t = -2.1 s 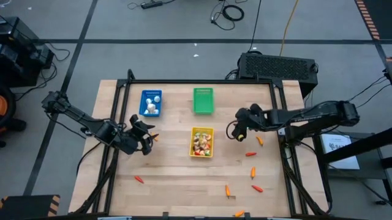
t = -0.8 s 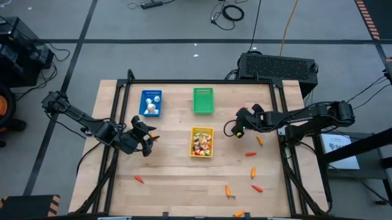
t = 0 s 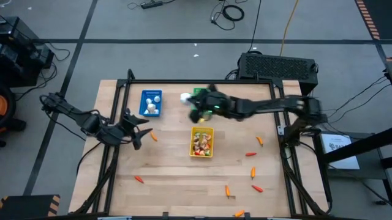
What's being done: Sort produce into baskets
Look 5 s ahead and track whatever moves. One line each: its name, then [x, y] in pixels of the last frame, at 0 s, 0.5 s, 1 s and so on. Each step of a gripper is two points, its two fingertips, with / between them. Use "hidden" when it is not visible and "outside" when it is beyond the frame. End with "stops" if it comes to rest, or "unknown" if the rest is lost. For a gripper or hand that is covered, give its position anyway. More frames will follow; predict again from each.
white garlic bulb: [186, 98] [171, 98] [157, 97] [151, 97] stops
robot's left gripper: [150, 121]/[153, 129] [148, 122]/[151, 129] [148, 122]/[151, 129] [148, 122]/[151, 129] [148, 122]/[151, 129] [151, 124]/[154, 131] [157, 140]/[158, 147] [158, 137]/[156, 145] [157, 135]/[155, 142] [156, 136]/[154, 143] [155, 137]/[155, 137]
robot's right gripper: [189, 97]/[189, 97] [156, 96]/[156, 96] [152, 97]/[152, 96] [153, 96]/[155, 94] [156, 95]/[160, 91] [192, 85]/[196, 79] [217, 123]/[219, 115] [222, 164]/[225, 156] [217, 169]/[219, 161] stops

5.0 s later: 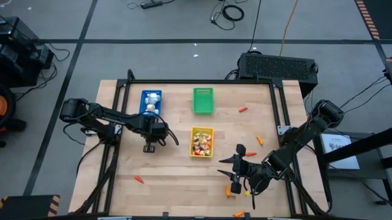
robot's left gripper: [155, 137]/[155, 137] [180, 128]/[180, 128] [200, 98]/[200, 98] [201, 94]/[201, 94] [201, 95]/[202, 96] [200, 95]/[202, 96] [172, 137]/[172, 141] [188, 168]/[187, 173] [222, 192]/[219, 196] [232, 185]/[227, 192] [233, 189]/[225, 197]
robot's right gripper: [218, 169]/[219, 162] [218, 170]/[219, 162] [217, 170]/[218, 162] [217, 170]/[218, 162] [217, 170]/[218, 162] [217, 173]/[218, 165] [217, 173]/[218, 165] [219, 182]/[220, 175] [239, 198]/[240, 193] [247, 201]/[249, 196] [247, 199]/[249, 194]

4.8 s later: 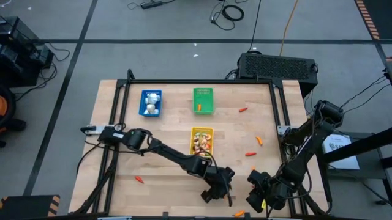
orange chili pepper: [227, 193] hidden hidden hidden hidden hidden [209, 97] [209, 102] [208, 107] [207, 110] [207, 110]
robot's left gripper: [231, 190]/[224, 198] [232, 190]/[224, 197] [228, 191]/[223, 195] [227, 191]/[224, 194] [225, 178]/[223, 180] [217, 129]/[216, 132] [208, 96]/[209, 98] [204, 98]/[204, 101] [201, 100]/[202, 105] [191, 102]/[191, 108] [188, 112]/[188, 118]
robot's right gripper: [247, 200]/[250, 195] [246, 198]/[249, 193] [246, 198]/[249, 193] [246, 197]/[248, 192] [245, 196]/[248, 191] [242, 192]/[244, 186] [233, 179]/[236, 172] [235, 181]/[236, 174] [234, 181]/[236, 174] [237, 178]/[239, 171] [250, 166]/[253, 160]

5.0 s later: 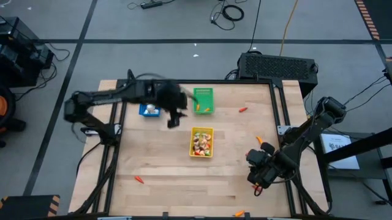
red chili pepper: [251, 154] [251, 154] [251, 154] [251, 154] [251, 154] [251, 155] hidden hidden hidden [200, 96] [204, 101]
robot's left gripper: [186, 109]/[186, 115] [224, 144]/[223, 151] [245, 150]/[244, 159] [251, 150]/[250, 161] [249, 151]/[249, 161] [249, 154]/[248, 159] [248, 154]/[248, 155] [231, 121]/[231, 122] [200, 95]/[201, 97] [199, 95]/[199, 96] [203, 96]/[203, 99]
robot's right gripper: [250, 166]/[252, 160] [259, 174]/[263, 169] [265, 182]/[269, 177] [265, 183]/[269, 178] [265, 182]/[270, 177] [265, 182]/[269, 177] [264, 182]/[269, 178] [262, 181]/[266, 177] [257, 178]/[261, 173] [253, 175]/[256, 169] [251, 172]/[254, 167]

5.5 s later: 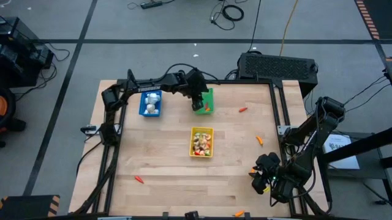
robot's left gripper: [201, 95]/[203, 100] [211, 118]/[210, 124] [195, 121]/[193, 127] [205, 151]/[202, 158] [233, 178]/[229, 185] [251, 174]/[247, 179] [246, 179]/[242, 184] [249, 179]/[246, 185] [248, 179]/[245, 185] [247, 177]/[244, 183] [244, 175]/[241, 181]
robot's right gripper: [249, 173]/[253, 168] [250, 180]/[253, 175] [247, 190]/[250, 185] [254, 196]/[258, 192] [260, 197]/[264, 193] [266, 201]/[270, 197] [263, 196]/[266, 190] [261, 199]/[263, 192] [261, 191]/[262, 189] [254, 184]/[254, 184] [252, 181]/[252, 181]

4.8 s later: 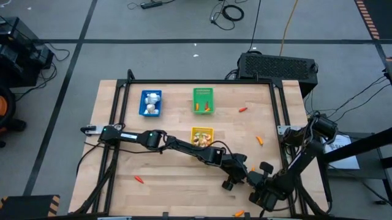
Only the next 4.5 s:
robot's left gripper: [246, 176]/[243, 182] [242, 174]/[240, 179] [240, 174]/[239, 177] [238, 170]/[238, 171] [223, 142]/[222, 143] [211, 100]/[211, 101] [206, 95]/[207, 96] [204, 94]/[206, 99] [207, 120]/[206, 126] [189, 140]/[188, 147]
robot's right gripper: [252, 181]/[252, 181] [252, 182]/[252, 182] [252, 182]/[252, 182] [254, 184]/[254, 184] [248, 180]/[248, 180] [240, 167]/[240, 167] [242, 169]/[242, 169] [242, 170]/[242, 170] [241, 171]/[241, 171] [233, 204]/[233, 204]

